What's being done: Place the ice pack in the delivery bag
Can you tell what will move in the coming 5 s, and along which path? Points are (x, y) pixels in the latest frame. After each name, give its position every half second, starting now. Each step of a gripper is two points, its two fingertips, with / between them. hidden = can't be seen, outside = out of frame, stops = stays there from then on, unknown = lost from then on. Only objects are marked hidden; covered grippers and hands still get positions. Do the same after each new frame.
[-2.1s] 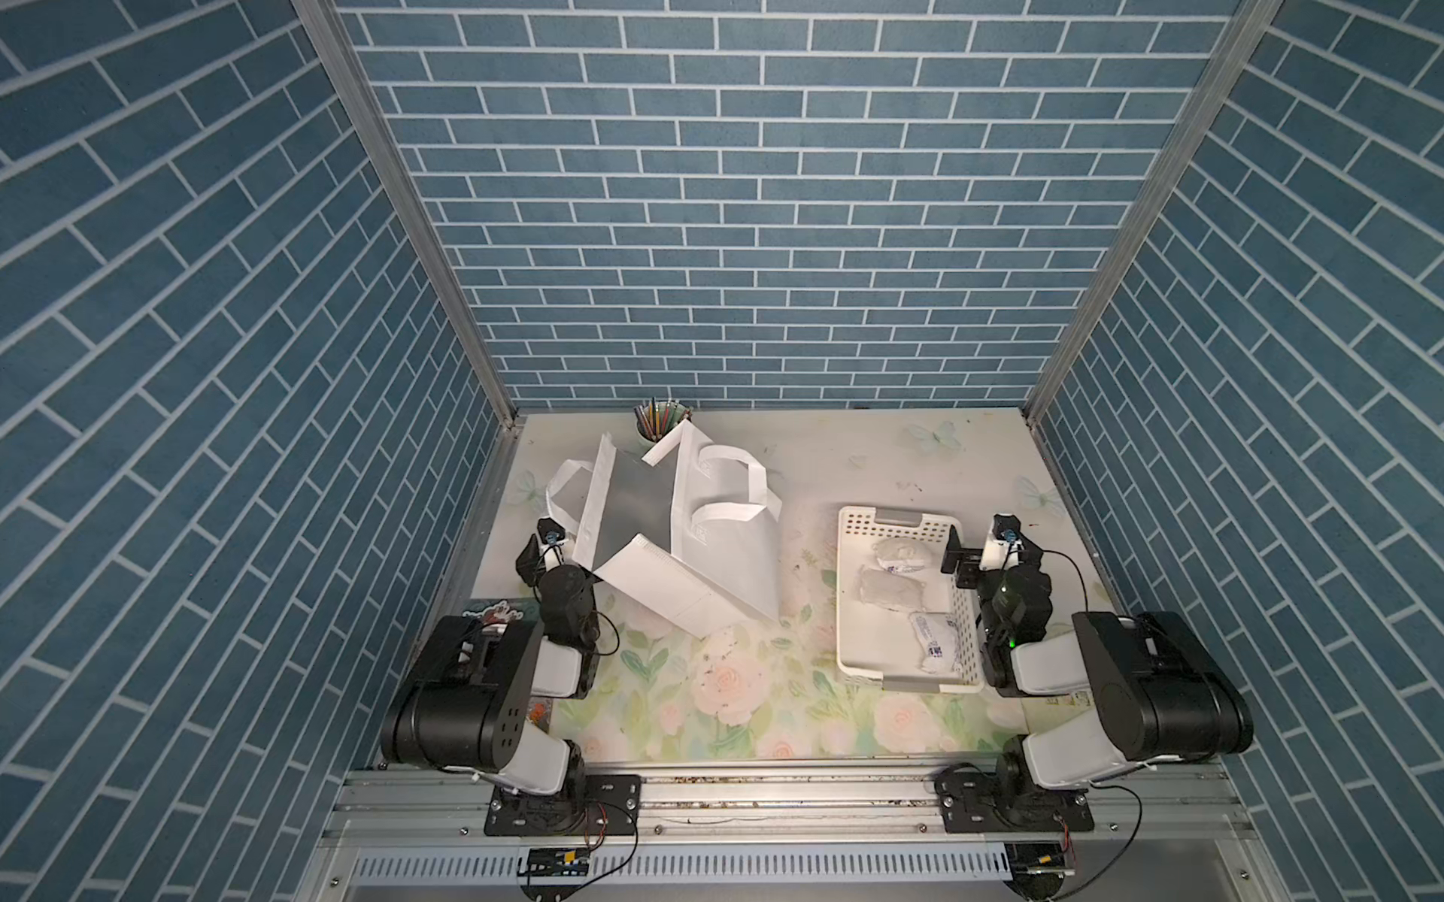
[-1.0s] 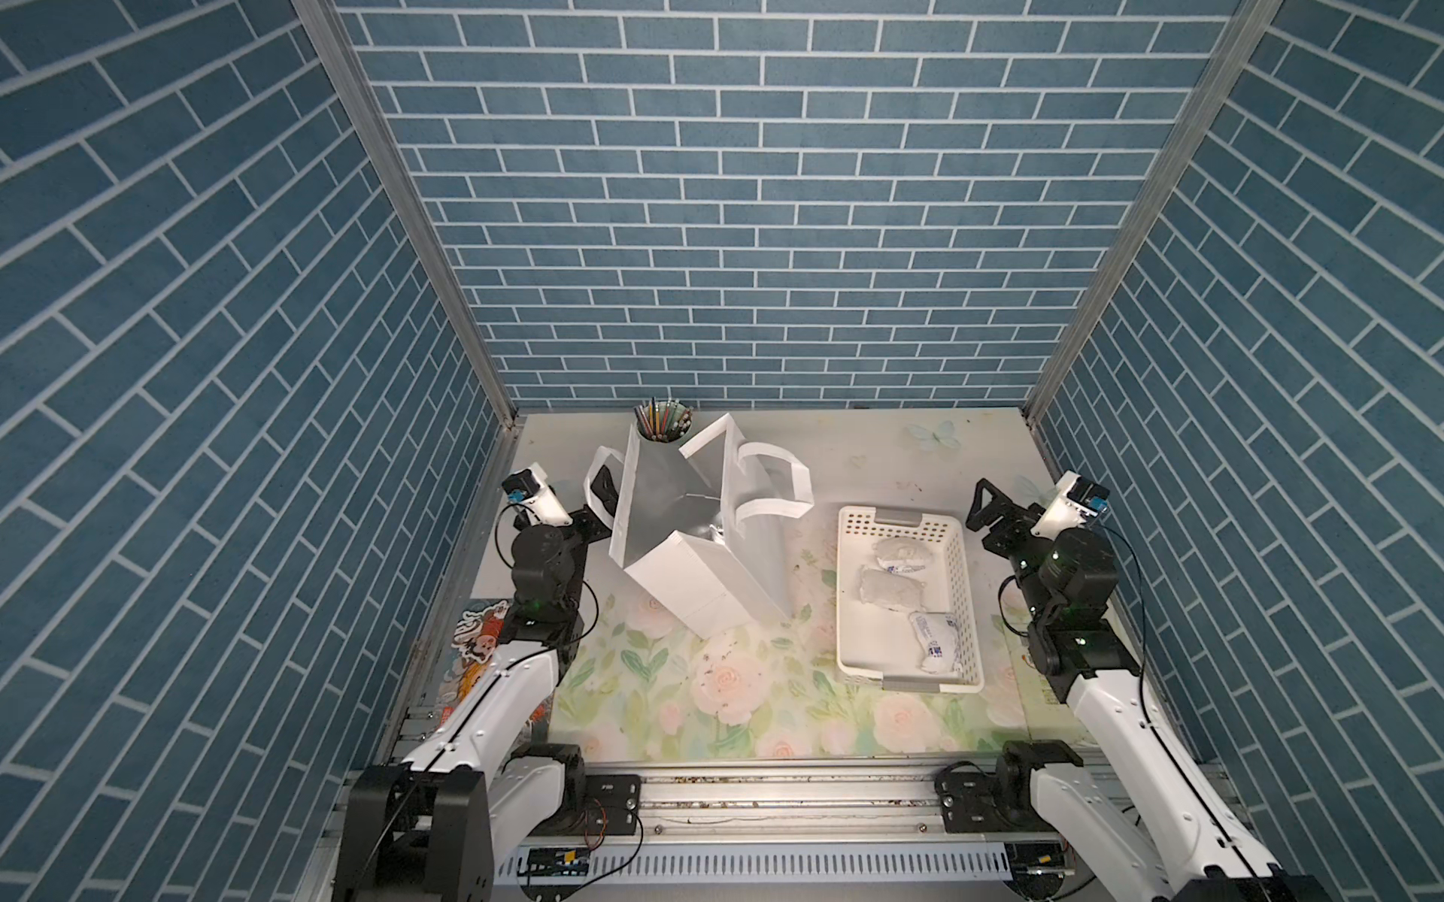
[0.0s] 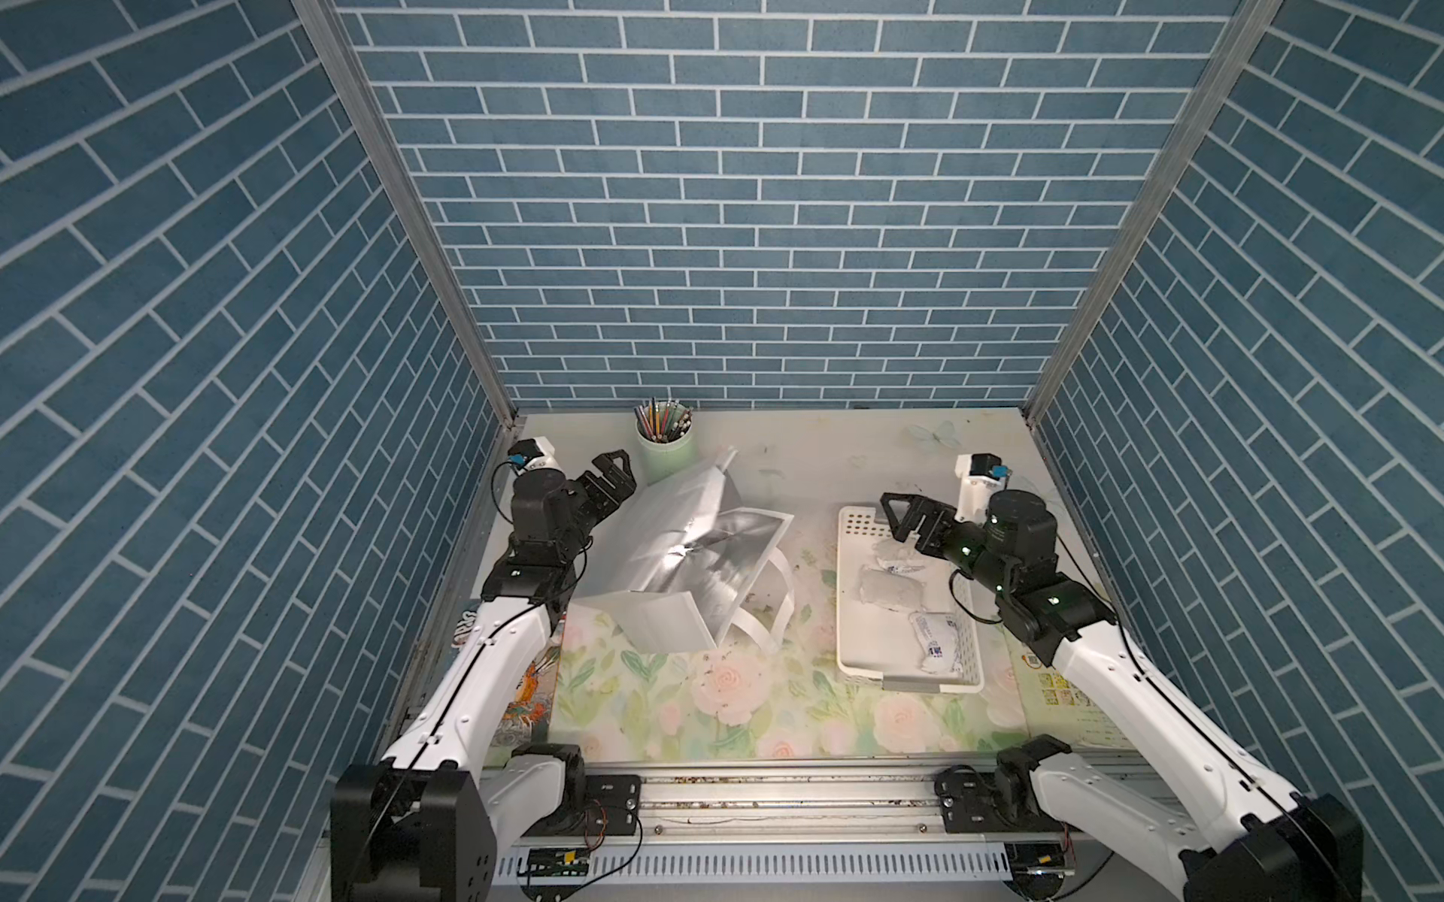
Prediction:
white insulated delivery bag: (686, 561) (672, 580) (654, 580) (647, 580) (647, 580) (646, 579) (670, 567) (738, 542) (768, 543) stops
robot's left gripper: (585, 485)/(624, 454) (592, 497)/(631, 467) (645, 471)/(700, 472) (695, 527)/(755, 549) (746, 566)/(791, 603) (716, 571)/(749, 606) (719, 580)/(722, 584) (733, 521)/(736, 522) (700, 503)/(702, 503) (709, 524)/(712, 524) (692, 518)/(695, 518)
robot's right gripper: (883, 498)/(926, 511) (736, 555)/(779, 551) (728, 520)/(771, 520) (782, 511)/(831, 517) (922, 529)/(967, 557) (925, 545)/(970, 574) (918, 551)/(964, 579) (913, 551)/(967, 575) (925, 553)/(983, 576) (912, 558)/(968, 580) (879, 574)/(924, 606)

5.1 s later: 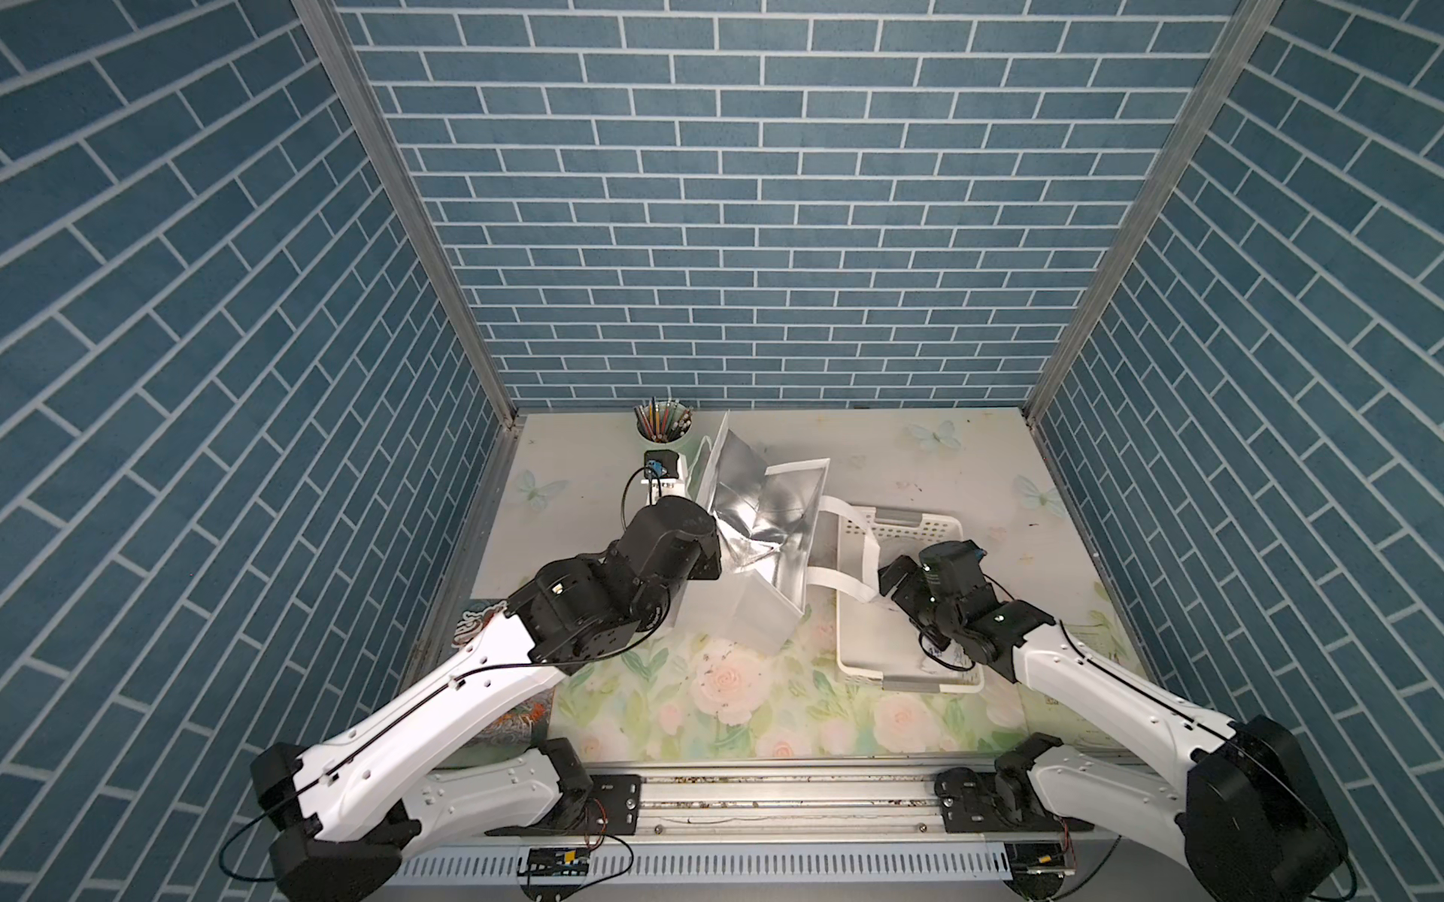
white ice pack: (902, 555) hidden hidden (908, 554) (912, 552) (914, 552) (918, 550) (918, 548) (918, 550) (921, 543) (925, 535)
robot's right gripper: (879, 574)/(918, 612) (888, 574)/(902, 621) (883, 569)/(890, 606) (890, 583)/(891, 598) (902, 540)/(920, 581) (936, 539)/(956, 585) (923, 533)/(946, 574) (918, 526)/(932, 555) (923, 528)/(937, 555) (930, 517)/(946, 541) (940, 504)/(959, 524)

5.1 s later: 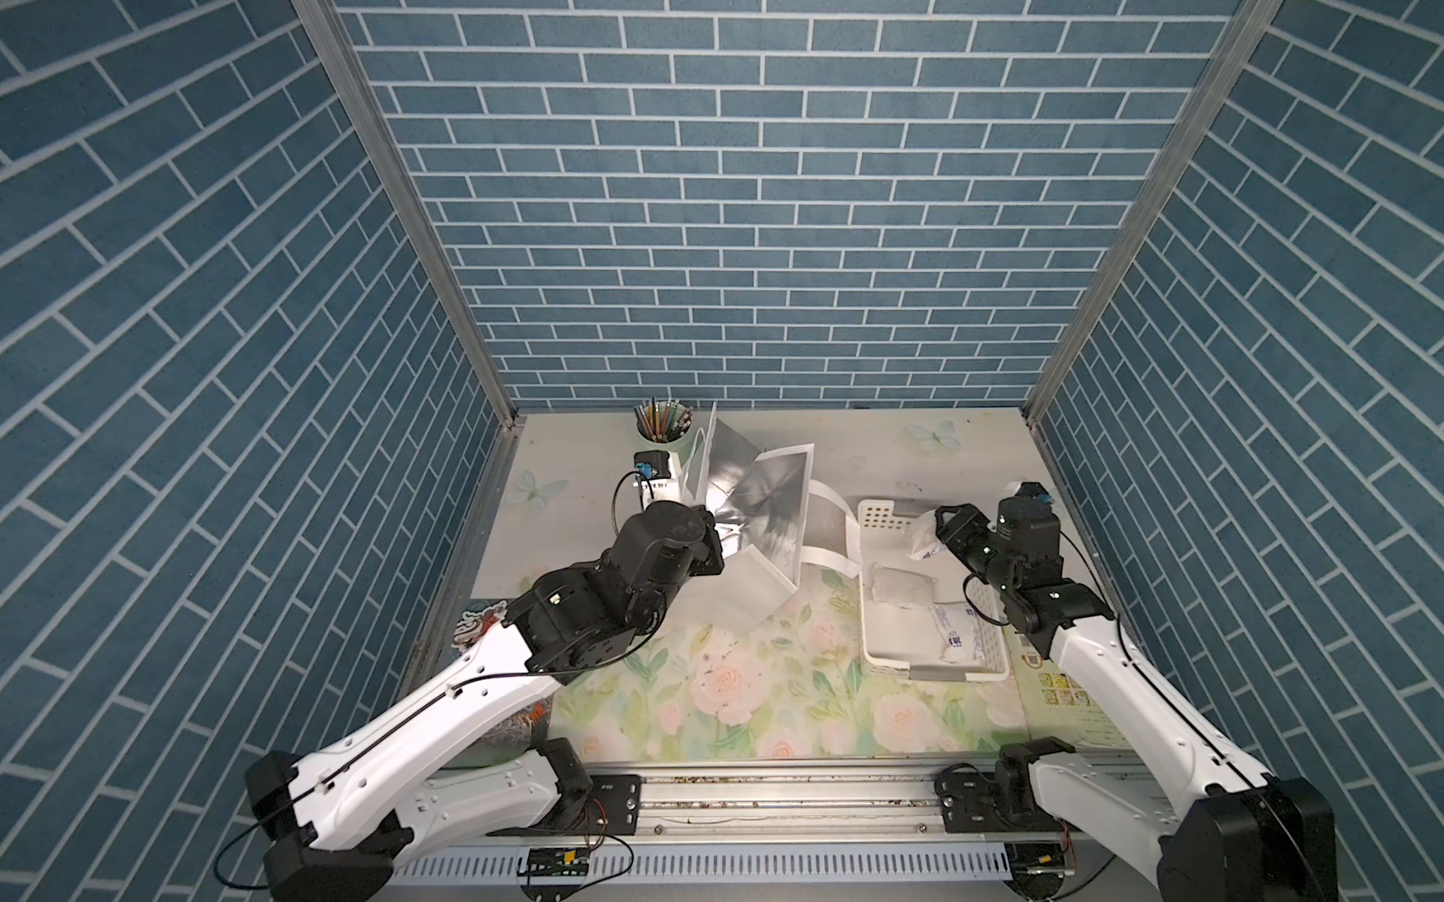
white ice pack: (925, 534) (902, 551) (899, 556) (900, 557) (898, 553) (898, 552) (898, 552) (898, 552) (897, 551) (891, 542) (906, 510)
robot's right gripper: (939, 510)/(958, 529) (940, 532)/(941, 533) (904, 544)/(942, 549) (881, 553)/(918, 544) (880, 544)/(917, 529) (875, 538)/(908, 520) (877, 540)/(910, 524) (875, 548)/(913, 540) (881, 555)/(917, 539) (877, 569)/(908, 556) (885, 561)/(914, 552)

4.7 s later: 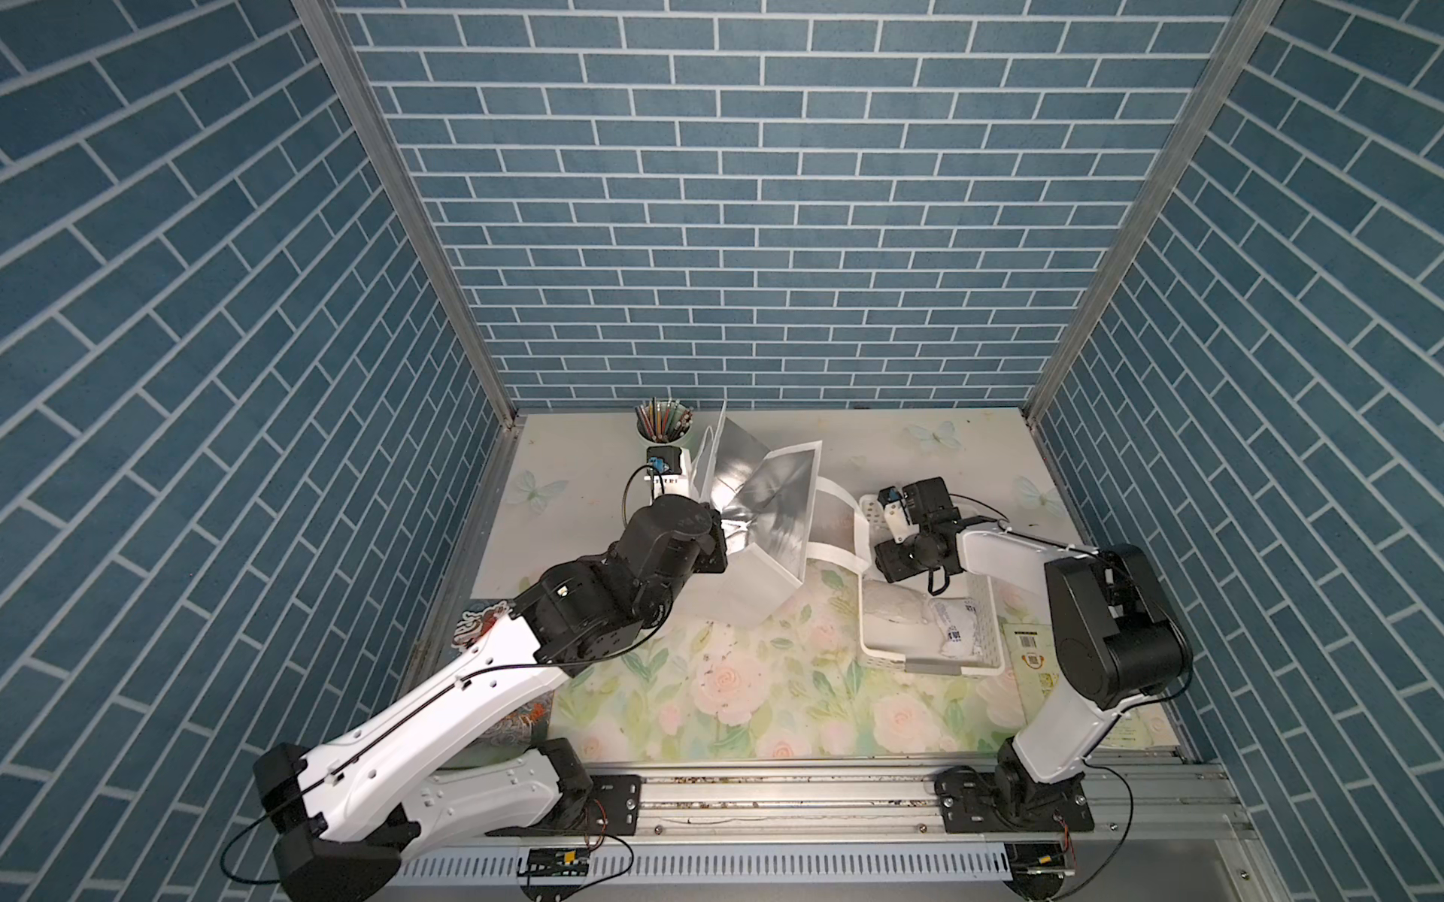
white ice pack: (889, 537) (918, 492) (801, 424) (758, 475) (745, 498) hidden hidden hidden hidden hidden hidden
robot's right gripper: (878, 565)/(906, 554) (892, 520)/(924, 514) (774, 451)/(805, 435) (740, 525)/(768, 507) (728, 534)/(757, 516) (768, 484)/(819, 466) (895, 562)/(927, 605) (894, 586)/(909, 639) (886, 583)/(892, 615) (883, 563)/(887, 581) (886, 553)/(896, 568)

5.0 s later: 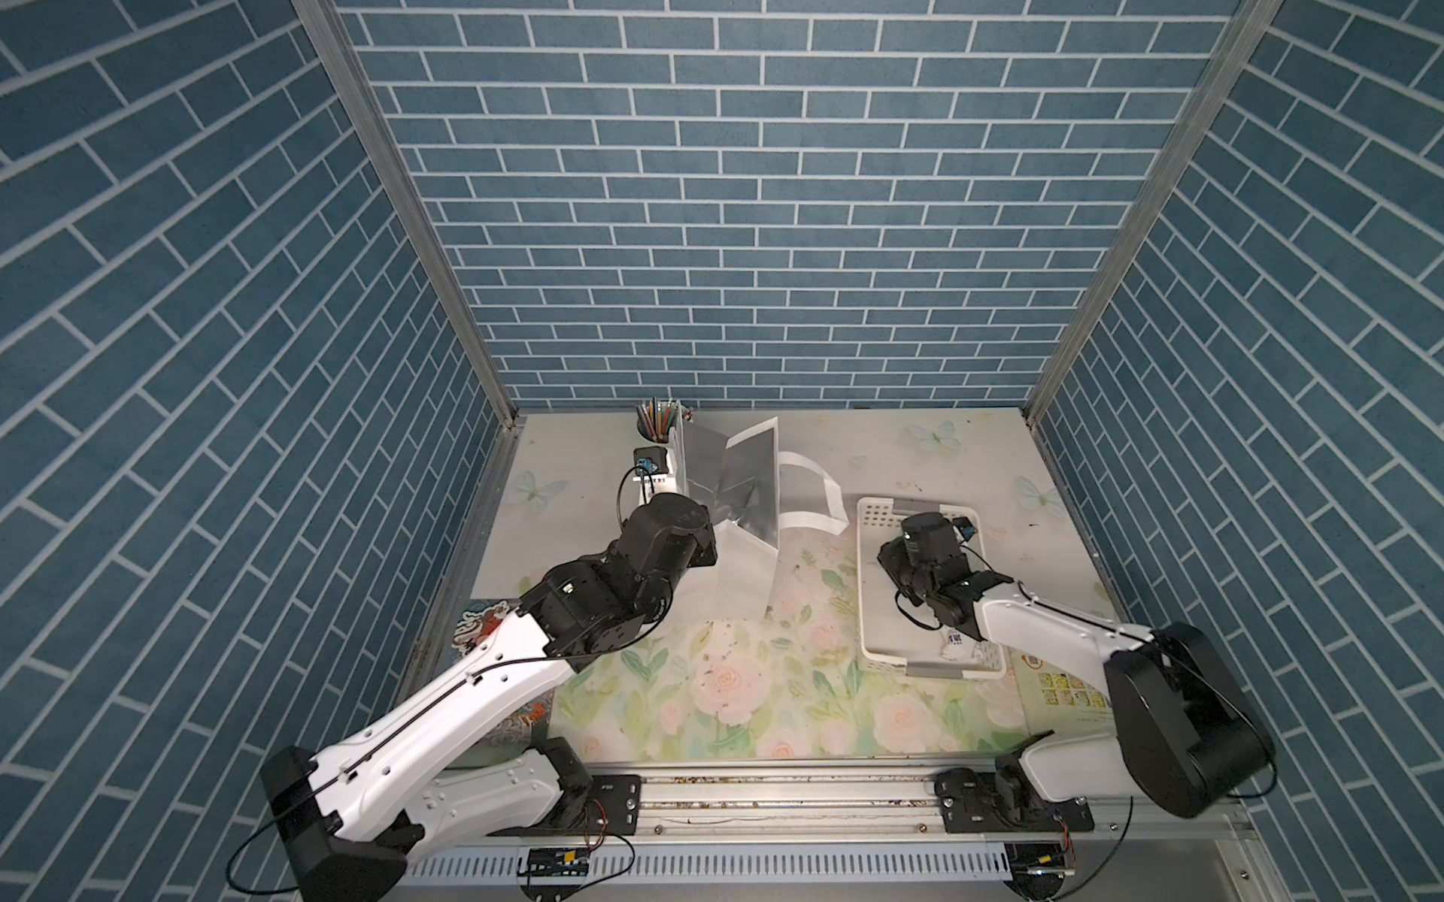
white ice pack: (898, 573) (848, 401) (740, 476) hidden hidden hidden hidden hidden hidden hidden hidden
ice pack with blue print: (957, 629) (957, 629) (957, 629) (957, 629) (957, 629) (957, 629) (961, 629) hidden hidden (948, 600) (871, 537)
robot's right gripper: (886, 547)/(896, 562) (823, 428)/(838, 425) (734, 508)/(750, 500) (722, 516)/(755, 495) (854, 465)/(909, 478) (939, 602)/(984, 624) (946, 610)/(987, 630) (935, 619)/(978, 638) (928, 620)/(969, 636) (929, 614)/(960, 624) (887, 474)/(911, 474)

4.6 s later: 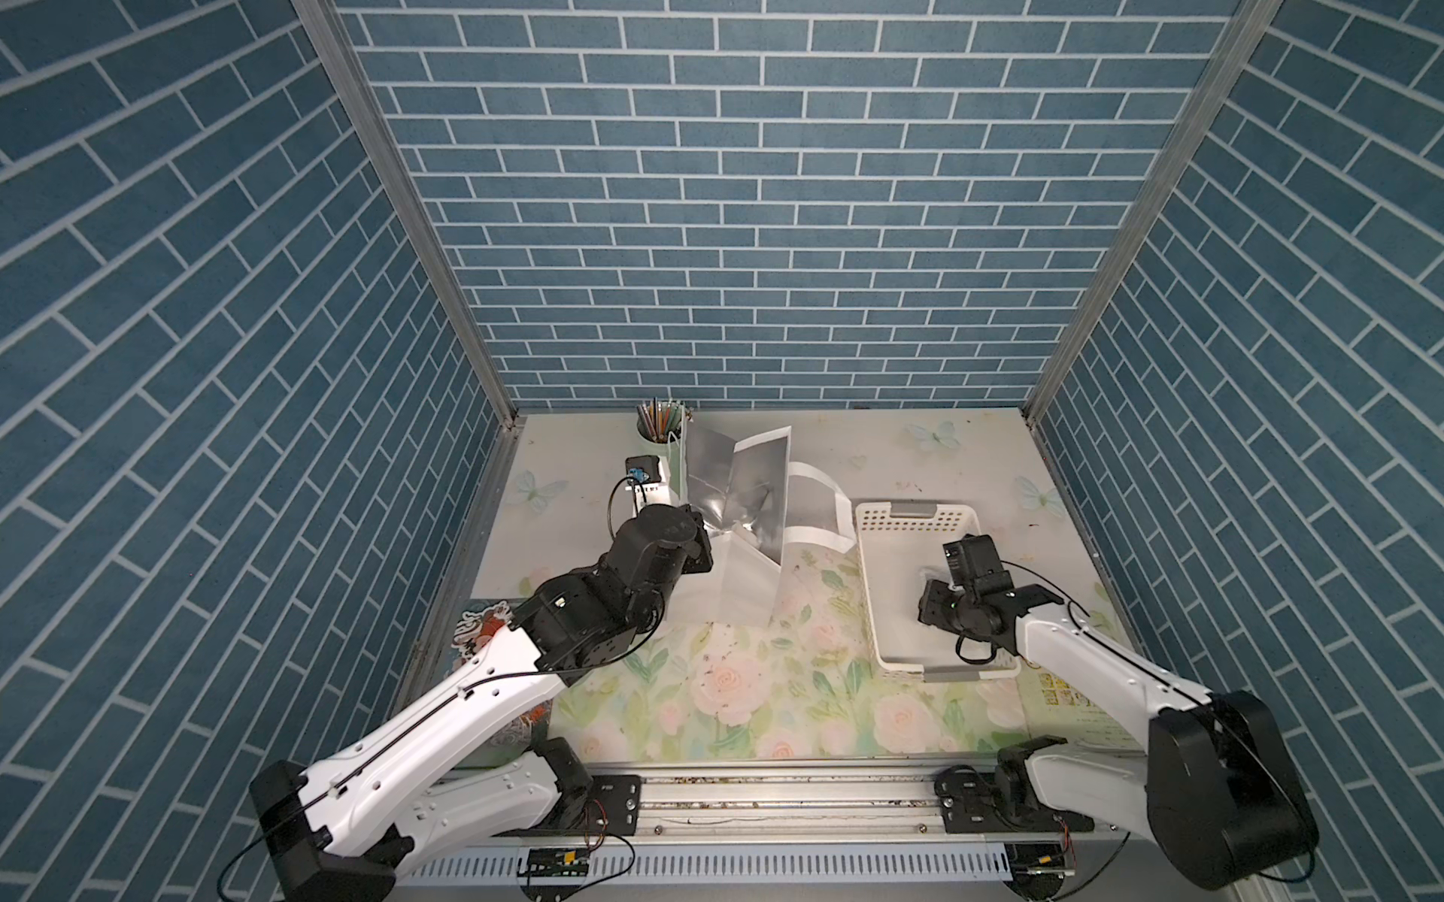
ice pack with blue print: (948, 600) (852, 522) (760, 450) (741, 486) (738, 524) (733, 528) (732, 529) (733, 530) (738, 541) (727, 573) (719, 565)
robot's left gripper: (686, 509)/(688, 509) (685, 508)/(687, 508) (686, 509)/(689, 509) (687, 509)/(689, 509) (686, 509)/(688, 509) (681, 509)/(684, 509) (675, 506)/(677, 506) (665, 503)/(667, 502) (660, 470)/(663, 470) (664, 470)/(693, 467) (619, 521)/(667, 514)
robot's right gripper: (923, 605)/(953, 614) (854, 451)/(878, 445) (753, 481)/(779, 469) (736, 502)/(761, 487) (728, 490)/(765, 468) (765, 439)/(812, 407) (736, 447)/(763, 405) (750, 436)/(759, 422) (760, 471)/(762, 469) (779, 494)/(812, 483) (766, 480)/(803, 458)

